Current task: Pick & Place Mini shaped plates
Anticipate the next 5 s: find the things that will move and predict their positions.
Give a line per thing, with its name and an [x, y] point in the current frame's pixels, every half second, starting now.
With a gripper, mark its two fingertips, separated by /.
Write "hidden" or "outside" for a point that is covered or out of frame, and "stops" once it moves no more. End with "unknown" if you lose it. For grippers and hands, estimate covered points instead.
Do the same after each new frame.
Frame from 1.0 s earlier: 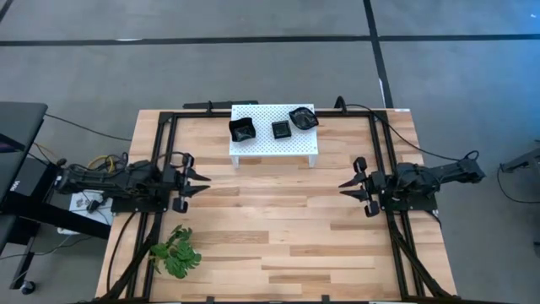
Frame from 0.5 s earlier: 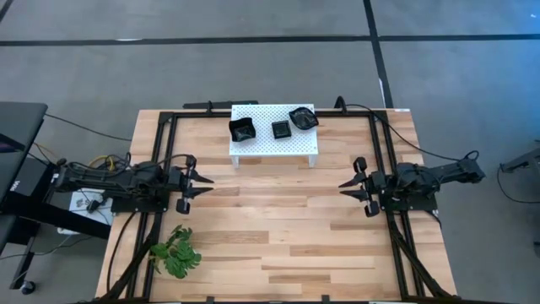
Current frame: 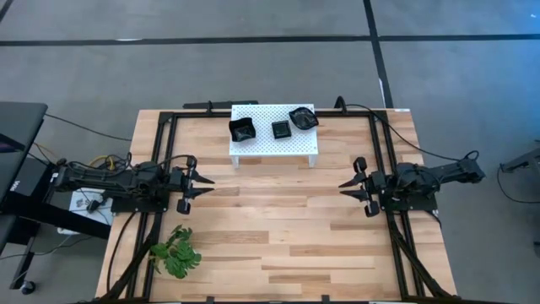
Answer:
robot's left gripper: [215, 184]/[214, 189] [215, 184]/[214, 189] [213, 183]/[212, 188] [211, 182]/[210, 187] [211, 172]/[210, 177] [210, 179]/[210, 184] stops

